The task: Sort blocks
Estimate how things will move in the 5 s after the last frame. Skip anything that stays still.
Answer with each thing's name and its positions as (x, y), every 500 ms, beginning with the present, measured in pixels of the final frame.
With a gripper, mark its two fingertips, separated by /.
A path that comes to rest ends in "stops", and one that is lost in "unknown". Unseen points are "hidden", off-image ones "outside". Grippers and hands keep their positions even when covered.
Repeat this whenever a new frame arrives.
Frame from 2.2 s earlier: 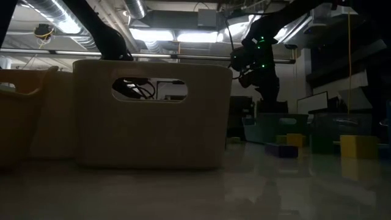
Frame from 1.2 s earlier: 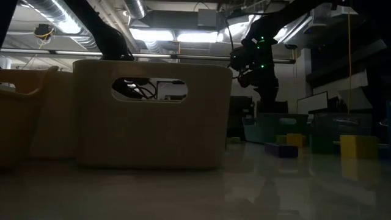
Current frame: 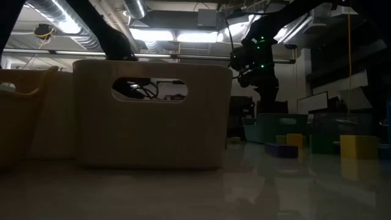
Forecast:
yellow plastic basket: (13, 117) (13, 117) (13, 117) (15, 117) (16, 116) (20, 114) (25, 113) (26, 120) stops
red block: hidden hidden hidden hidden hidden hidden hidden hidden (144, 82) (150, 82) (156, 82)
robot's left gripper: (115, 129)/(120, 131) (118, 125)/(123, 126) (147, 123)/(150, 123) (150, 132)/(154, 133) (149, 133)/(154, 134) (148, 137)/(154, 139) (150, 138)/(152, 139) (157, 123)/(160, 124) (149, 84)/(151, 79) (183, 54)/(180, 43) (182, 75)/(178, 65)
robot's right gripper: (270, 107)/(273, 107) (270, 107)/(273, 107) (268, 107)/(271, 107) (268, 106)/(271, 107) (268, 106)/(271, 107) (268, 106)/(271, 107) (268, 106)/(271, 107) (268, 106)/(271, 107) (268, 106)/(271, 107) (283, 101)/(284, 103) (286, 89)/(290, 92)

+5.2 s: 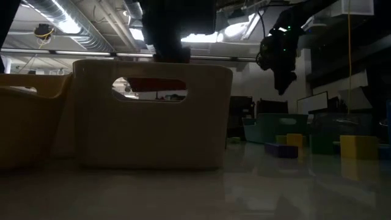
robot's left gripper: (178, 86)/(176, 76) (174, 97)/(169, 85) (171, 50)/(165, 36) (167, 53)/(164, 44) (164, 75)/(162, 70) (164, 76)/(163, 69) (164, 76)/(163, 69) (166, 75)/(164, 68) stops
robot's right gripper: (277, 85)/(281, 90) (256, 77)/(254, 83) (236, 78)/(232, 80) (247, 116)/(238, 112) (239, 117)/(227, 111) (241, 133)/(228, 126) (243, 141)/(231, 135) (240, 142)/(235, 140) (237, 132)/(230, 130) (235, 114)/(230, 112) (235, 118)/(231, 116)

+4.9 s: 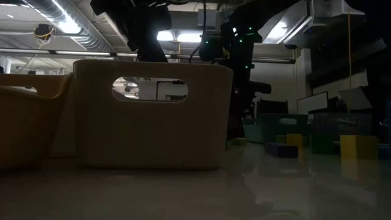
light green flat block: (239, 141) (239, 141) (239, 141) (239, 141) (239, 141) (239, 141) (240, 142) (246, 125) (252, 105) (283, 84) (309, 99)
robot's left gripper: (168, 73)/(167, 67) (161, 77)/(158, 71) (161, 77)/(158, 71) (145, 55)/(142, 47) (127, 66)/(124, 57) (132, 59)/(129, 49) stops
robot's right gripper: (236, 117)/(231, 116) (239, 126)/(233, 125) (239, 124)/(232, 119) (245, 92)/(235, 91) (251, 85)/(237, 86) (250, 127)/(236, 124) (251, 143)/(237, 139) (252, 135)/(247, 134) (263, 102)/(258, 102) (286, 75)/(282, 75) (318, 100)/(317, 101)

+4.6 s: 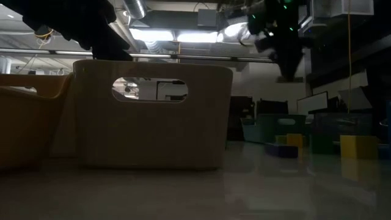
light green flat block: (290, 80) (314, 103) hidden hidden hidden hidden hidden hidden hidden hidden hidden
robot's right gripper: (294, 79)/(291, 80) (316, 102)/(316, 102) (310, 102)/(311, 102) (265, 83)/(264, 81) (229, 102)/(226, 98) (214, 116)/(212, 111) (209, 129)/(208, 123) (217, 135)/(214, 130) (217, 127)/(212, 123) (219, 131)/(214, 128) (220, 137)/(217, 134)

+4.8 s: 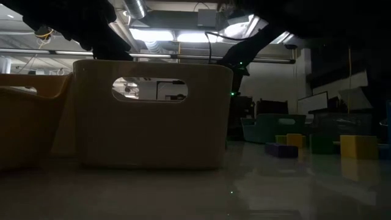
robot's left gripper: (133, 60)/(130, 51) (133, 60)/(130, 51) (133, 61)/(130, 51) (133, 61)/(130, 52) (133, 61)/(130, 52) (133, 60)/(130, 52) (133, 60)/(130, 52) (133, 61)/(130, 51) (133, 61)/(130, 51) (140, 52)/(138, 42) (151, 53)/(150, 43)
robot's right gripper: (220, 131)/(216, 129) (219, 138)/(216, 135) (218, 138)/(216, 135) (216, 137)/(213, 133) (214, 136)/(211, 131) (212, 136)/(209, 130) (224, 141)/(220, 137) (225, 141)/(224, 140) (223, 142)/(222, 141) (226, 139)/(226, 138) (234, 100)/(233, 100)

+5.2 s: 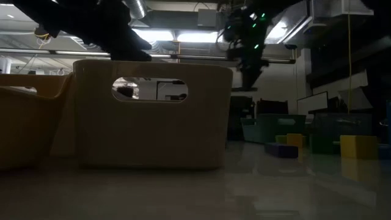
long dark green block: (243, 90) (269, 83) (271, 111) (269, 112) (260, 111) hidden hidden hidden hidden hidden hidden
robot's left gripper: (152, 60)/(151, 51) (151, 64)/(152, 54) (143, 78)/(146, 69) (123, 97)/(131, 91) (112, 102)/(121, 99) (111, 103)/(119, 100) (77, 115)/(88, 113) (71, 122)/(82, 123) (71, 130)/(82, 133) (77, 137)/(79, 137) (104, 105)/(106, 104)
robot's right gripper: (251, 86)/(249, 86) (277, 81)/(276, 83) (278, 109)/(275, 109) (276, 112)/(274, 111) (267, 111)/(266, 109) (268, 112)/(267, 110) (270, 113)/(269, 110) (270, 113)/(269, 110) (266, 94)/(266, 92) (254, 72)/(255, 80) (252, 69)/(243, 74)

